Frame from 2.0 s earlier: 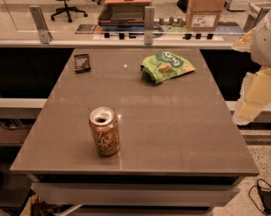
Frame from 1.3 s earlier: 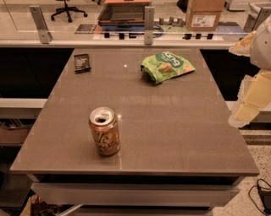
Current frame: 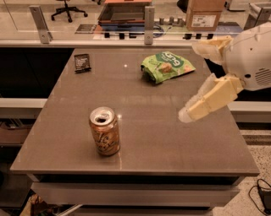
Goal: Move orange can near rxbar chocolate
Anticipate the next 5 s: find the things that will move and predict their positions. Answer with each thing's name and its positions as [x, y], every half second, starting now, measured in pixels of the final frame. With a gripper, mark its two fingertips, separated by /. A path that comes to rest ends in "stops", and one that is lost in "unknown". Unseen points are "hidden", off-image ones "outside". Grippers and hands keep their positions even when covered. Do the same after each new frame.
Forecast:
robot gripper: [182, 117]/[194, 46] [144, 125]/[161, 57] [127, 131]/[147, 66] [121, 136]/[141, 73] [115, 142]/[135, 81] [107, 144]/[129, 84] [101, 150]/[124, 88] [91, 151]/[112, 99] [87, 145]/[104, 106] [86, 139]/[100, 110] [86, 140]/[100, 111]

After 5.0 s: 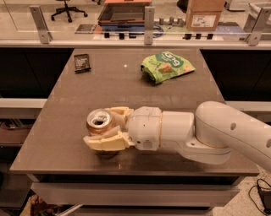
orange soda can: [103, 133] [107, 127] [115, 111] [127, 94] [138, 76] [140, 60] [141, 44] [130, 39] [120, 38] [111, 41] [106, 46]
robot gripper: [86, 140]/[100, 111] [89, 133]/[104, 106] [98, 116]/[113, 92] [111, 95]/[128, 74] [123, 75]/[141, 57] [125, 59]/[142, 42] [127, 43]/[144, 27] [116, 38]/[131, 22] [106, 36]/[120, 22] [99, 39]/[112, 26] [94, 44]/[106, 32]

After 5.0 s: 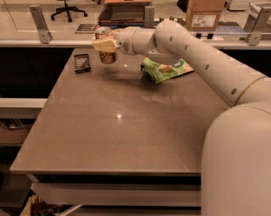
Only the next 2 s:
orange soda can: [106, 46] [104, 50] [102, 53] stops
robot gripper: [94, 44]/[106, 32] [92, 48]/[103, 37] [89, 50]/[101, 40] [88, 50]/[100, 40] [87, 49]/[99, 40]

